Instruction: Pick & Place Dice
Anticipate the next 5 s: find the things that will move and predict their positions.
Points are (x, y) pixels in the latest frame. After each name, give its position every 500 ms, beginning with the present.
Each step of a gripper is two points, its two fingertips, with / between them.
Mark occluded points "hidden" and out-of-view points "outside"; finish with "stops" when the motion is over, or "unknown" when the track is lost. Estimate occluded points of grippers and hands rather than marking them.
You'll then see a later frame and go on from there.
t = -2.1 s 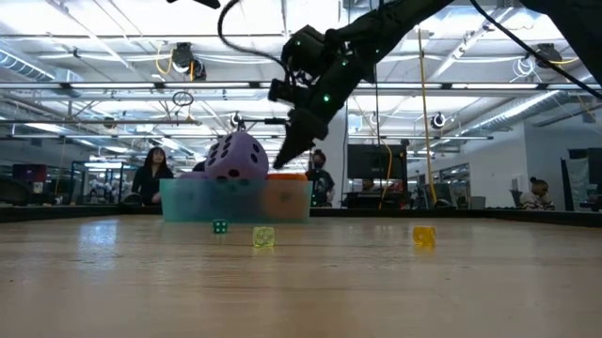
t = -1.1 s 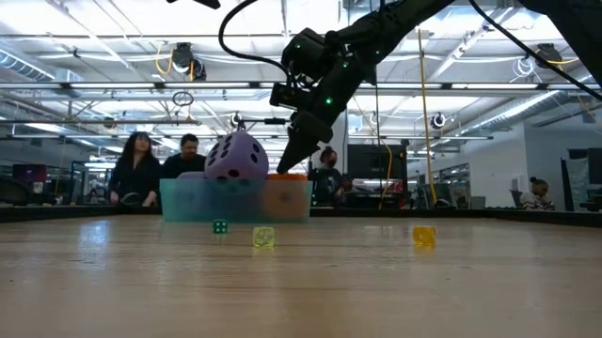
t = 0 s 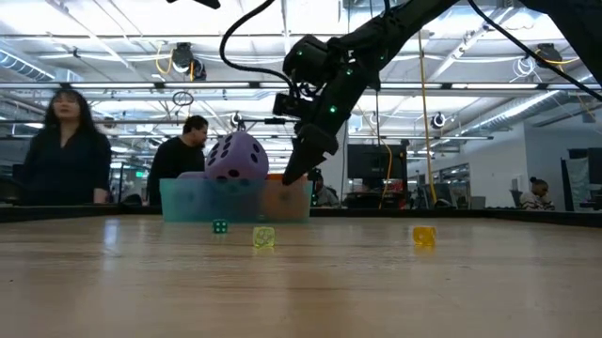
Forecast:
robot's left gripper: (220, 7)/outside (220, 7)/outside (220, 7)/outside (220, 7)/outside (221, 7)/outside outside outside outside outside outside (267, 22)/outside
robot's right gripper: (286, 187)/(286, 184) (279, 152)/(282, 150) (266, 79)/(265, 90) (255, 75)/(254, 87) (307, 47)/(305, 58) (391, 88)/(385, 94) (428, 99)/(420, 106) (426, 84)/(418, 91) stops

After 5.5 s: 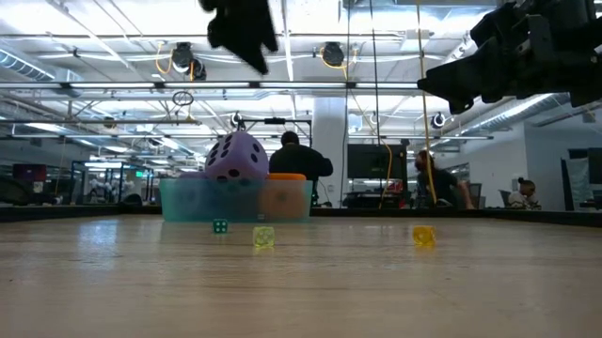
robot's left gripper: (268, 72)/(276, 51) (242, 157)/(253, 142) (210, 203)/(218, 201) (210, 212)/(220, 211) (213, 218)/(222, 219) (216, 228)/(225, 230) (220, 230)/(230, 232) (219, 231)/(229, 232) (223, 231)/(226, 232) (237, 207)/(239, 206) (281, 142)/(285, 139)

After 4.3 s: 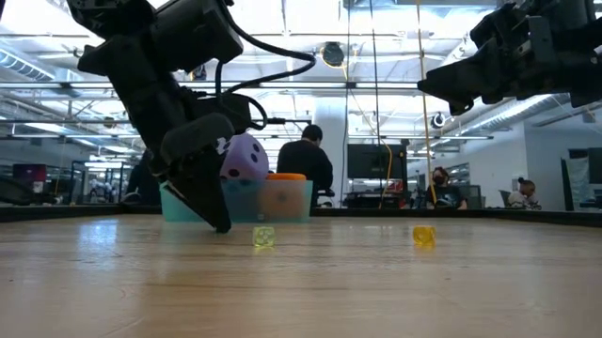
small green die: hidden hidden hidden hidden hidden hidden (255, 204) (232, 213) (214, 220) stops
robot's left gripper: (227, 229)/(229, 229) (262, 165)/(265, 162) (289, 137)/(293, 134) (275, 163)/(279, 162) (280, 162)/(284, 161) (275, 161)/(284, 159) (274, 161)/(288, 157) (288, 158)/(300, 151) (265, 178)/(280, 170) (235, 197)/(251, 191) (231, 183)/(245, 177)

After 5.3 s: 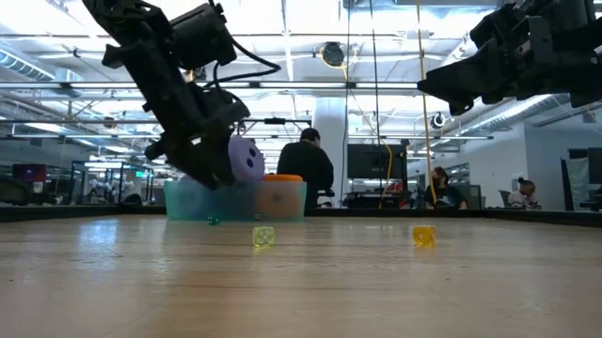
robot's left gripper: (220, 189)/(234, 185) (214, 201)/(228, 199) (211, 208)/(225, 207) (212, 211)/(227, 210) (211, 210)/(226, 209) (211, 219)/(226, 219) (213, 218)/(228, 218) (213, 225)/(226, 225) (224, 222)/(226, 222) (256, 170)/(258, 169) (256, 107)/(259, 105)

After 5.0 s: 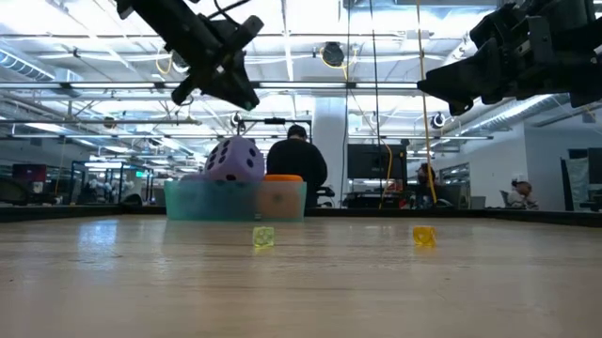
small green die: hidden (272, 110) (280, 133) (285, 137) (290, 136) (291, 142) (286, 157) (283, 163) (283, 177) (281, 212) (281, 217)
robot's left gripper: (256, 107)/(259, 105) (277, 111)/(279, 110) (287, 135)/(290, 134) (281, 150)/(283, 150) (295, 145)/(297, 144) (285, 145)/(286, 145) (283, 165)/(285, 166) (284, 167)/(289, 167) (282, 166)/(291, 167) (284, 166)/(294, 167) (289, 162)/(298, 163)

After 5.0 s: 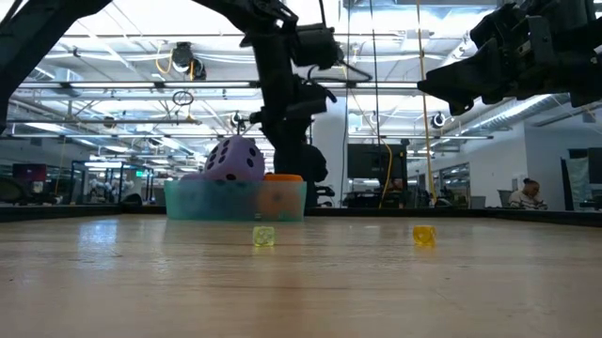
robot's left gripper: (289, 162)/(298, 163) (298, 106)/(307, 102) (309, 28)/(310, 10) outside outside (312, 59)/(328, 23) (266, 109)/(281, 101) (261, 189)/(273, 185) (260, 196)/(272, 195) (246, 209)/(257, 211) (249, 209)/(260, 211)

